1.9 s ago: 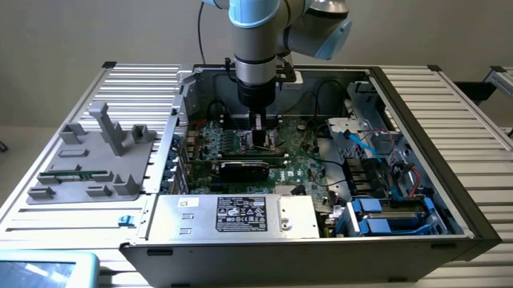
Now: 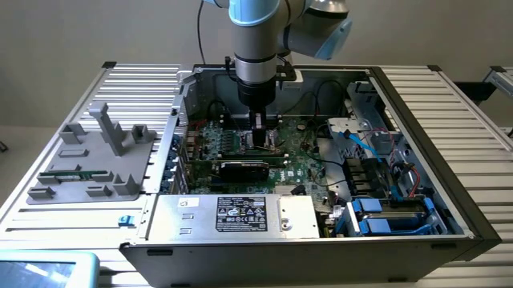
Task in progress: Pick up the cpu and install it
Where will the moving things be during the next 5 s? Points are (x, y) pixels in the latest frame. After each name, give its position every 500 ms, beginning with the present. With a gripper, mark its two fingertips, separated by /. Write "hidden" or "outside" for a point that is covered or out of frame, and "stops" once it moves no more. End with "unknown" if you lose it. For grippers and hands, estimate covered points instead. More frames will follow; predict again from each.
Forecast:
robot gripper: (259, 146)/(258, 135) (259, 146)/(259, 134) (260, 144)/(259, 133) (260, 142)/(259, 131) (260, 140)/(259, 129) (260, 138)/(259, 127) (260, 135)/(259, 125) (260, 132)/(259, 122) (260, 129)/(259, 119) (260, 125)/(259, 116) (260, 121)/(260, 112)

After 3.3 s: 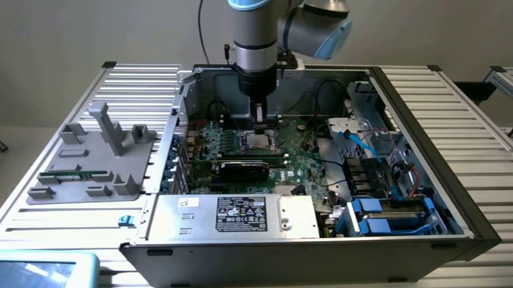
robot gripper: (260, 134)/(259, 123) (260, 130)/(259, 120) (260, 126)/(259, 117) (260, 123)/(260, 114) (261, 120)/(260, 111) (261, 119)/(260, 110) (261, 118)/(260, 110) (263, 118)/(263, 110) (266, 118)/(265, 110) (268, 118)/(267, 110) (270, 118)/(270, 110)

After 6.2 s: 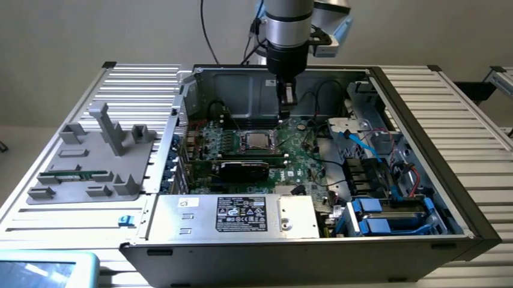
robot gripper: (285, 118)/(283, 111) (290, 119)/(288, 112) (294, 119)/(292, 114) (299, 120)/(297, 115) (301, 123)/(299, 117) (301, 126)/(300, 120) (301, 127)/(300, 121) (300, 127)/(299, 122) (299, 127)/(297, 122) (297, 127)/(295, 122) (294, 127)/(293, 121)

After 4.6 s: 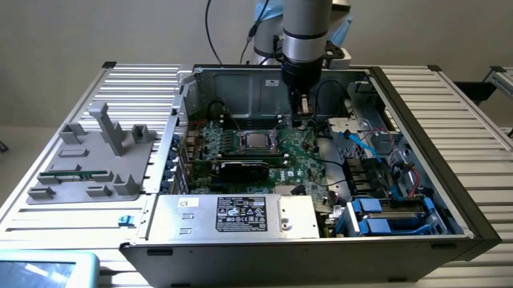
metal CPU socket retention bracket: (275, 134) (274, 134) (273, 134) (273, 133) (272, 133) (271, 133) (269, 134) (265, 137) (260, 140) stops
robot gripper: (297, 127)/(295, 122) (294, 127)/(292, 121) (291, 126)/(289, 121) (288, 126)/(286, 120) (285, 126)/(283, 120) (282, 125)/(281, 119) (279, 125)/(278, 119) (276, 124)/(274, 119) (272, 124)/(271, 119) stops

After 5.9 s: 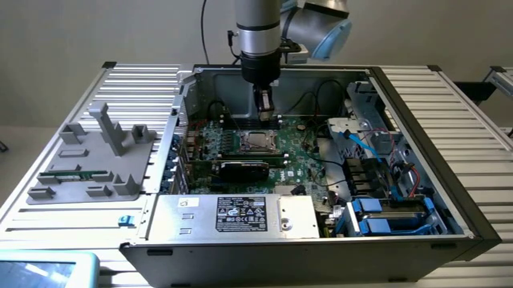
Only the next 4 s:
robot gripper: (265, 126)/(264, 120) (264, 127)/(262, 122) (262, 129)/(261, 123) (261, 131)/(259, 125) (259, 132)/(258, 127) (257, 134)/(256, 129) (256, 136)/(255, 130) stops

